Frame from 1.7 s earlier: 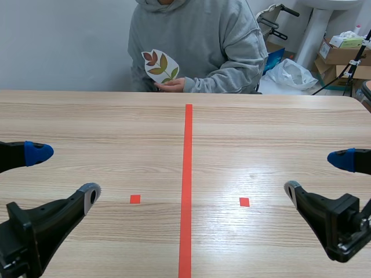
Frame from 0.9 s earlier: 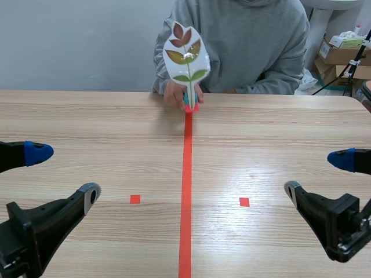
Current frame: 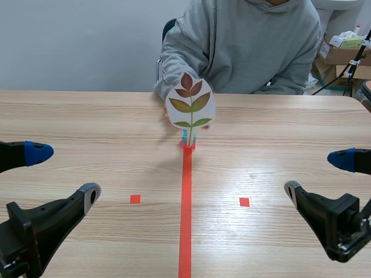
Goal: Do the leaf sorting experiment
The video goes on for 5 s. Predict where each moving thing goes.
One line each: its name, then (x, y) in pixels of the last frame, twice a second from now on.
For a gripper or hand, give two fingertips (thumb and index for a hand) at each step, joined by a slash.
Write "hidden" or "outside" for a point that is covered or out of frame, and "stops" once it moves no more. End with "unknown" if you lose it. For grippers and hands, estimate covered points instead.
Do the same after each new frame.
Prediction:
robot's left gripper: (59, 158)/(99, 190) (59, 158)/(99, 190) (59, 158)/(99, 190) (59, 158)/(99, 190) (59, 158)/(99, 190) (59, 158)/(99, 190) (59, 160)/(99, 192) (79, 156)/(112, 197) (116, 131)/(139, 158) (173, 112)/(196, 135) (184, 110)/(208, 133)

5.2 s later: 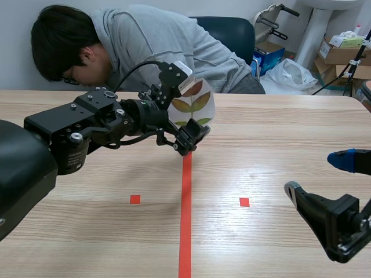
card with red and green leaf sprig on block base: (191, 107) (194, 111) (190, 108) (141, 90) (42, 86) (29, 102) (22, 111) stops
robot's left gripper: (187, 112)/(206, 130) (197, 118)/(198, 120) (198, 117)/(198, 117) (140, 95)/(140, 95) (46, 93)/(46, 93) (25, 113)/(25, 113) (18, 113)/(33, 114) (6, 115)/(43, 119) (0, 162)/(41, 175) (27, 182)/(68, 212) (11, 157)/(61, 187)
robot's right gripper: (289, 180)/(329, 156) (289, 180)/(329, 156) (289, 180)/(329, 156) (289, 180)/(329, 156) (288, 176)/(328, 153) (288, 176)/(328, 153) (288, 176)/(328, 153) (288, 176)/(328, 153) (288, 176)/(328, 153) (286, 179)/(325, 154) (278, 177)/(315, 150)

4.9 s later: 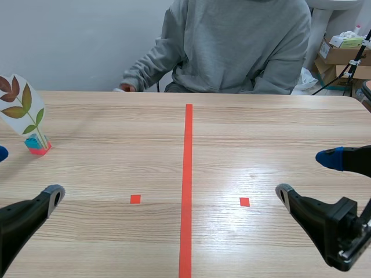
small white card with round brown leaf: (120, 98) (175, 94) (182, 136) (186, 161) stops
hand on the left: (133, 93)/(122, 96) (188, 90)/(169, 101) (199, 124)/(177, 120) (206, 145)/(183, 131) outside outside outside outside outside outside outside
robot's right gripper: (280, 181)/(316, 154) (277, 179)/(313, 151) (277, 180)/(313, 152) (276, 181)/(312, 153) (276, 181)/(312, 153) (276, 181)/(312, 153) (278, 189)/(313, 160) (270, 162)/(299, 133) (221, 147)/(240, 122) (172, 166)/(190, 142) (172, 170)/(184, 153)

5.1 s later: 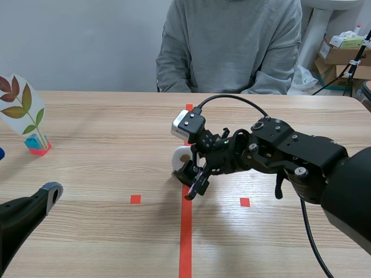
small white card with round brown leaf: (186, 161) (185, 166) (249, 135) (287, 126) (300, 133) (300, 139) stops
dark green oval leaf card on green block: hidden hidden hidden hidden hidden hidden hidden hidden (212, 53) (190, 147) (190, 147)
hand on the left: outside outside outside outside outside outside outside outside (216, 68)/(208, 80) (201, 168)/(180, 167) (214, 97)/(185, 104)
robot's left gripper: (11, 159)/(61, 188) (11, 159)/(61, 188) (11, 159)/(61, 188) (11, 159)/(61, 188) (11, 159)/(61, 188) (11, 159)/(61, 188) (11, 159)/(61, 188) (11, 159)/(61, 188) (9, 164)/(58, 192) stops
robot's right gripper: (173, 168)/(183, 155) (177, 162)/(179, 160) (230, 134)/(232, 133) (294, 114)/(296, 113) (295, 126)/(297, 126) (292, 138)/(308, 136) (292, 142)/(327, 136) (284, 162)/(324, 140) (270, 190)/(310, 158) (278, 187)/(318, 157) (278, 187)/(318, 157)

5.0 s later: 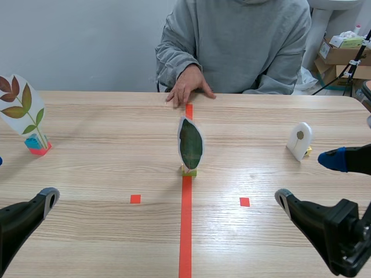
robot's right gripper: (278, 187)/(318, 157) (278, 187)/(318, 157) (278, 187)/(318, 157) (278, 187)/(318, 157) (279, 189)/(318, 158) (296, 162)/(335, 136) (250, 149)/(275, 127) (195, 143)/(217, 122) (173, 147)/(195, 124) (179, 147)/(188, 138) (184, 142)/(184, 142)

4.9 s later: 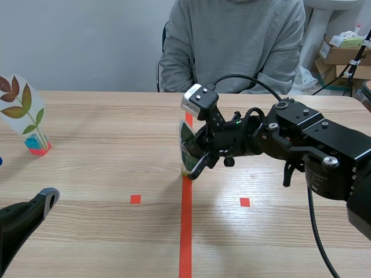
dark green oval leaf card on green block: (189, 149) (210, 147) (280, 153) (315, 145) (321, 143) stops
white card with conifer leaf on blue block: hidden hidden hidden hidden hidden hidden hidden hidden hidden (169, 101) (180, 122)
hand on the left: outside outside outside outside outside outside (188, 96)/(180, 103) (204, 92)/(197, 98) (201, 91)/(195, 97) (188, 91)/(183, 97) (188, 84)/(183, 92)
robot's right gripper: (184, 142)/(184, 142) (199, 136)/(199, 136) (272, 153)/(272, 153) (316, 135)/(316, 135) (318, 132)/(321, 131) (300, 140)/(338, 135) (289, 174)/(332, 160) (257, 172)/(299, 141) (234, 188)/(274, 152) (244, 180)/(285, 151) (301, 179)/(344, 153)

